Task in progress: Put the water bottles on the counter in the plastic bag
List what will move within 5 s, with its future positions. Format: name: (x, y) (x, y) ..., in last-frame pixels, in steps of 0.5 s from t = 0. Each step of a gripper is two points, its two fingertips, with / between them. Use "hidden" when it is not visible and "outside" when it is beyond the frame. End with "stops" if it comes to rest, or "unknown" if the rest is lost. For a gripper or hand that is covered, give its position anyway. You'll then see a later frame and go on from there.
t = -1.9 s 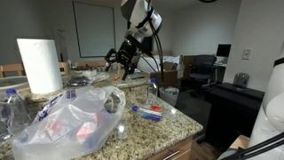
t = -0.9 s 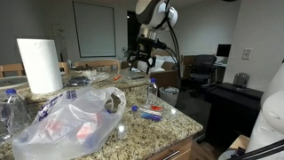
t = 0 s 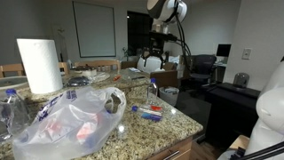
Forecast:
gripper: (160, 69)/(146, 67) (162, 79)/(148, 77) (161, 83)/(151, 82) (158, 84)/(151, 83) (158, 82)/(145, 80) (155, 84)/(147, 83) (151, 81)/(148, 81) (147, 74)/(146, 74) (151, 76)/(144, 75) (158, 77)/(144, 76) (159, 80)/(148, 80)

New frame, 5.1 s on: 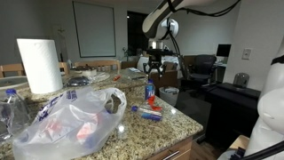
clear water bottle with blue cap: (150, 92) (151, 92) (151, 92) (151, 92) (149, 89) (146, 85) (144, 81) (137, 80) (129, 80) (120, 81) (103, 89)
gripper: (159, 81)/(149, 80) (155, 82)/(150, 82) (158, 81)/(147, 81) (157, 82)/(147, 82) (153, 82)/(148, 82) (152, 81)/(147, 81) (147, 71)/(142, 71) (146, 68)/(141, 68) (146, 69)/(140, 70) (123, 69)/(118, 68) (113, 80)/(107, 78)

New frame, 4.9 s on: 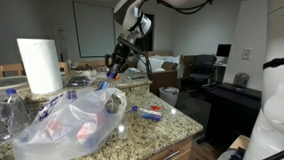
clear water bottle with blue cap: (105, 88) (95, 99) (88, 110) (84, 113) stops
translucent plastic bag: (70, 124) (70, 124) (68, 125) (62, 126) stops
gripper: (114, 79)/(108, 77) (105, 89)/(100, 85) (102, 100)/(97, 96) (96, 103)/(91, 98) (96, 101)/(87, 93) (99, 99)/(86, 88) (119, 86)/(106, 78) (135, 79)/(120, 75) (146, 77)/(133, 79) (152, 79)/(141, 86) (138, 80)/(129, 88)

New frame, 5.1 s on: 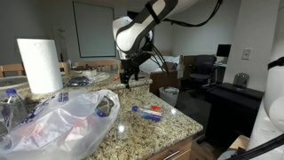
clear water bottle with blue cap: (149, 112) (149, 112) (149, 112) (149, 112) (149, 112) (149, 112) (149, 112) (149, 112) (146, 101) (143, 86) (132, 70)
gripper: (137, 80)/(128, 88) (133, 87)/(127, 95) (136, 92)/(130, 100) (134, 98)/(127, 106) (134, 100)/(128, 108) (136, 102)/(130, 110) (137, 104)/(132, 111) (137, 107)/(135, 110) (136, 103)/(134, 106) (133, 79)/(130, 80) (128, 60)/(123, 60)

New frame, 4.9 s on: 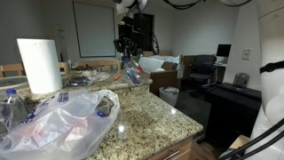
clear water bottle with blue cap: (84, 112) (84, 112) (84, 112) (84, 112) (84, 112) (83, 113) (82, 114) (81, 114) (80, 116) stops
clear water bottle with blue cap: (134, 70) (124, 69) (111, 67) (105, 71) (107, 63) (101, 76) (95, 89) (86, 103) (67, 125) (40, 139) (35, 141)
translucent plastic bag: (61, 127) (61, 127) (61, 127) (61, 127) (61, 127) (60, 127) (59, 127) (58, 127) (57, 128) (53, 130) (53, 129)
gripper: (129, 61)/(124, 61) (122, 58)/(117, 57) (115, 57)/(110, 55) (114, 63)/(110, 60) (119, 54)/(115, 51) (120, 67)/(116, 63) (121, 82)/(117, 78) (101, 92)/(97, 87) (87, 107)/(82, 102) (68, 114)/(60, 107) (77, 110)/(63, 96)

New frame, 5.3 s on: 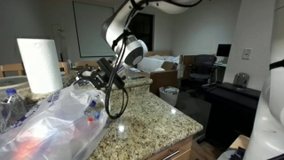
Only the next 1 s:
gripper: (88, 101)/(74, 86) (121, 88)/(105, 79) (153, 72)/(135, 71)

